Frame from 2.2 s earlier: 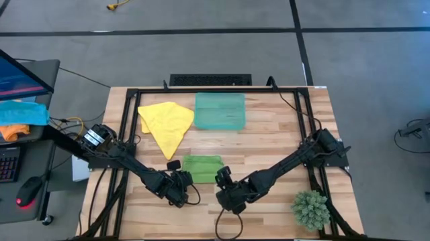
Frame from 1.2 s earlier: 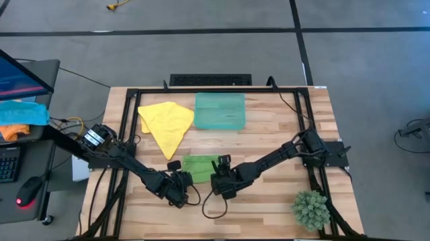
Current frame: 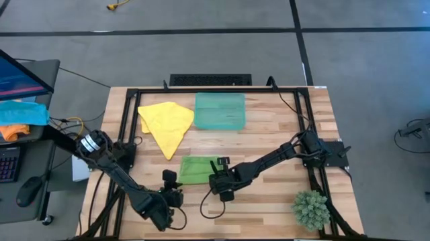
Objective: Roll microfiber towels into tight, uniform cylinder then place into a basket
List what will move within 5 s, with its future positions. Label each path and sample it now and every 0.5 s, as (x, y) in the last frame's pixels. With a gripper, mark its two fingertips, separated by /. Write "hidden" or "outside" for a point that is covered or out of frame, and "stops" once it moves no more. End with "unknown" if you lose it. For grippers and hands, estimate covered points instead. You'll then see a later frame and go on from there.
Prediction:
green microfiber towel: (200, 170) (200, 170) (200, 170) (200, 170) (199, 176) (196, 189) (199, 186) (201, 184) stops
robot's left gripper: (182, 184)/(182, 189) (183, 181)/(183, 186) (185, 178)/(184, 183) (182, 174)/(182, 177) (178, 183)/(178, 183) (176, 194)/(176, 194) (179, 181)/(179, 182) stops
robot's right gripper: (220, 180)/(220, 179) (219, 180)/(219, 179) (219, 180)/(219, 180) (219, 182)/(219, 181) (216, 196)/(216, 195) (215, 211)/(215, 210) (214, 211)/(214, 210) (217, 208)/(217, 206) (219, 204)/(221, 200) (223, 203)/(224, 200) (208, 190)/(209, 187)

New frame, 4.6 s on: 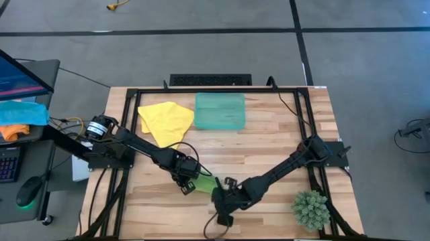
robot's left gripper: (182, 180)/(183, 180) (182, 180)/(182, 180) (182, 180)/(183, 181) (182, 179)/(183, 182) (182, 179)/(183, 184) (178, 171)/(178, 176) (192, 182)/(191, 187) (191, 180)/(190, 185) (187, 186)/(188, 191) (186, 190)/(187, 194) (186, 190)/(187, 195)
robot's right gripper: (217, 205)/(218, 202) (211, 189)/(212, 186) (216, 196)/(217, 193) (218, 194)/(219, 191) (218, 193)/(219, 190) (218, 193)/(219, 190) (218, 193)/(218, 190) (218, 194)/(219, 191) (218, 197)/(219, 190) (218, 198)/(220, 190) (223, 199)/(223, 193)

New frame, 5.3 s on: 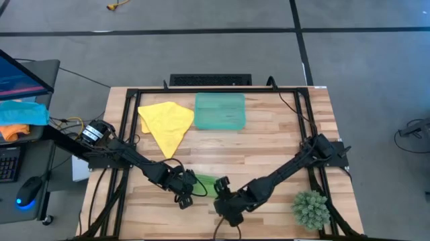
green microfiber towel: (202, 185) (202, 185) (202, 185) (200, 185) (198, 183) (197, 183) (196, 183) (196, 183) (196, 183) (196, 182) (193, 190)
robot's left gripper: (186, 190)/(187, 195) (186, 190)/(187, 195) (186, 190)/(187, 195) (187, 190)/(188, 195) (183, 187)/(183, 192) (178, 195)/(177, 200) (178, 194)/(177, 200) (181, 188)/(180, 197) (180, 185)/(180, 193) (179, 179)/(180, 186) (176, 188)/(176, 189)
robot's right gripper: (217, 204)/(215, 198) (218, 202)/(215, 191) (218, 199)/(214, 189) (216, 192)/(215, 184) (214, 188)/(214, 187) (213, 190)/(213, 188) (213, 190)/(213, 188) (213, 190)/(213, 188) (213, 190)/(213, 189) (214, 192)/(214, 190) (213, 203)/(212, 201)

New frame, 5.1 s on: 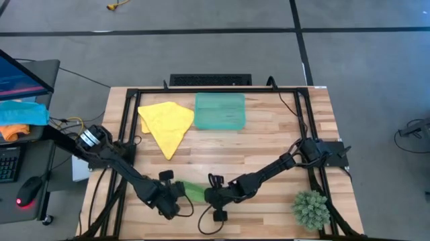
green microfiber towel: (193, 192) (192, 193) (192, 192) (192, 191) (189, 190) (186, 188) stops
robot's left gripper: (174, 193)/(174, 193) (171, 193)/(171, 193) (175, 182)/(175, 182) (176, 184)/(176, 184) (176, 184)/(176, 184) (169, 184)/(169, 184) (169, 184)/(169, 184) (169, 184)/(169, 184) (169, 184)/(170, 185) (169, 183)/(171, 188) (170, 178)/(171, 183)
robot's right gripper: (212, 207)/(211, 205) (208, 217)/(208, 215) (209, 210)/(210, 208) (212, 207)/(212, 206) (213, 203)/(215, 197) (219, 205)/(221, 200) (194, 190)/(195, 185) (196, 190)/(197, 185) (201, 194)/(202, 189) stops

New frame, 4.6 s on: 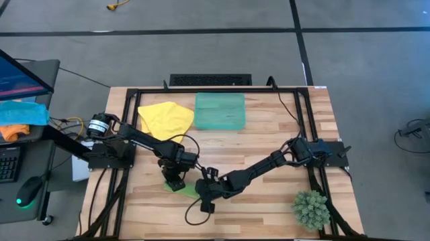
robot's left gripper: (169, 183)/(171, 187) (169, 179)/(170, 184) (172, 185)/(172, 192) (166, 194)/(166, 201) (159, 180)/(159, 187) (166, 176)/(165, 183) (167, 173)/(168, 184) (168, 176)/(170, 187) (171, 176)/(174, 186) (174, 185)/(174, 186) (173, 187)/(174, 188)

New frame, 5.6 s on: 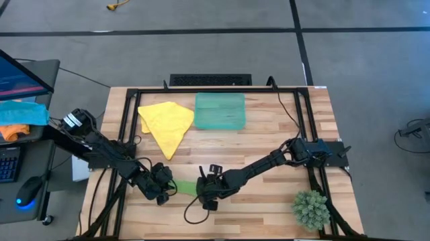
green microfiber towel: (185, 187) (187, 186) (189, 187) (190, 187) (190, 187) (190, 187) (190, 187) (190, 187) (190, 186) (191, 182) (193, 178)
robot's left gripper: (173, 187)/(173, 188) (173, 188)/(173, 188) (173, 187)/(173, 188) (172, 187)/(173, 188) (173, 188)/(173, 189) (173, 188)/(173, 189) (173, 188)/(173, 189) (173, 188)/(173, 189) (173, 187)/(174, 188) (177, 180)/(177, 181) (187, 172)/(187, 173)
robot's right gripper: (206, 192)/(207, 184) (210, 186)/(211, 181) (216, 175)/(217, 170) (240, 164)/(242, 159) (224, 177)/(227, 172) (210, 181)/(214, 171) (205, 185)/(209, 174) (203, 195)/(205, 184) (204, 196)/(206, 188) (206, 190)/(206, 189) (211, 175)/(211, 173)

